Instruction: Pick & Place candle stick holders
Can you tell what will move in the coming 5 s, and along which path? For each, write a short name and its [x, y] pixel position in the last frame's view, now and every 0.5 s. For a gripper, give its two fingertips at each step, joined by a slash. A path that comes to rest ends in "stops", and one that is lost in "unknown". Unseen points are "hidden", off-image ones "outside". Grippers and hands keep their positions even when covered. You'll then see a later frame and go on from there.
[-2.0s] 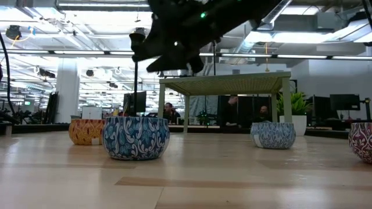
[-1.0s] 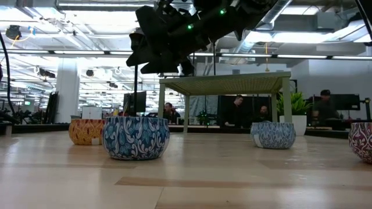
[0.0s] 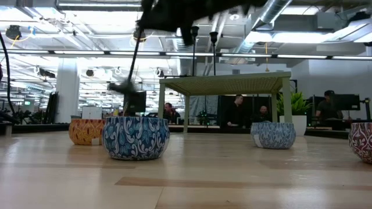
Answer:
black candlestick holder: [135, 46] [164, 48] [193, 49] [190, 50] [188, 50] [186, 50] stops
right gripper: [138, 24]/[141, 26] [164, 31]/[167, 33] [191, 39]/[194, 40] [188, 40]/[191, 41] [186, 41]/[189, 42] [184, 42]/[187, 43] outside outside outside outside outside

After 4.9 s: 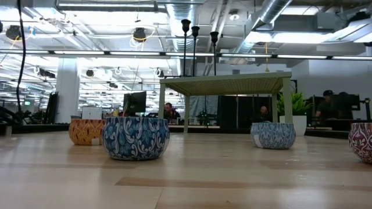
black candlestick holder: hidden hidden hidden hidden hidden hidden hidden [164, 8] [194, 20] [207, 34] [209, 45]
left gripper: outside outside outside outside outside outside outside outside [201, 17]/[206, 16] [204, 29]/[208, 28] [206, 42]/[211, 42]

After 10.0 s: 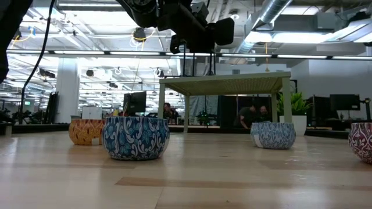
light blue patterned bowl: [273, 135] [273, 135] [273, 135] [273, 135] [273, 135] [273, 135] [273, 135] [273, 135] [273, 135] [283, 135] [328, 137]
right gripper: outside outside outside outside outside outside [272, 69]/[275, 69] [261, 115]/[265, 115] [267, 121]/[271, 121] [281, 139]/[285, 139] [272, 137]/[276, 137]
left gripper: [208, 52]/[213, 52] [211, 51]/[218, 51] [211, 49]/[220, 50] [204, 44]/[217, 46] [199, 38]/[214, 41] outside outside outside outside outside outside

